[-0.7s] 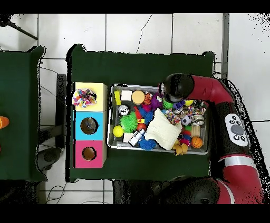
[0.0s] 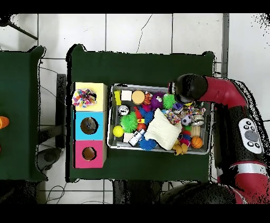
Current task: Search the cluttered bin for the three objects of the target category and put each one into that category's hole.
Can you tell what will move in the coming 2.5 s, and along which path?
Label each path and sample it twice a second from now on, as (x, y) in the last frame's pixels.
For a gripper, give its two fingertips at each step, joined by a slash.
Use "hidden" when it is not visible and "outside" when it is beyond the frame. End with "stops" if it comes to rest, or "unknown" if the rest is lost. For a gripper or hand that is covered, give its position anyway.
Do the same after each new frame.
multicoloured dotted fabric scrunchie: (172, 117) (172, 117) (170, 117) (173, 117) (175, 117) (178, 117)
gripper: (171, 88)/(179, 88) (180, 95)/(188, 95) (178, 114)/(186, 114) (172, 121)/(180, 120) (168, 123)/(176, 122) (167, 121)/(174, 120)

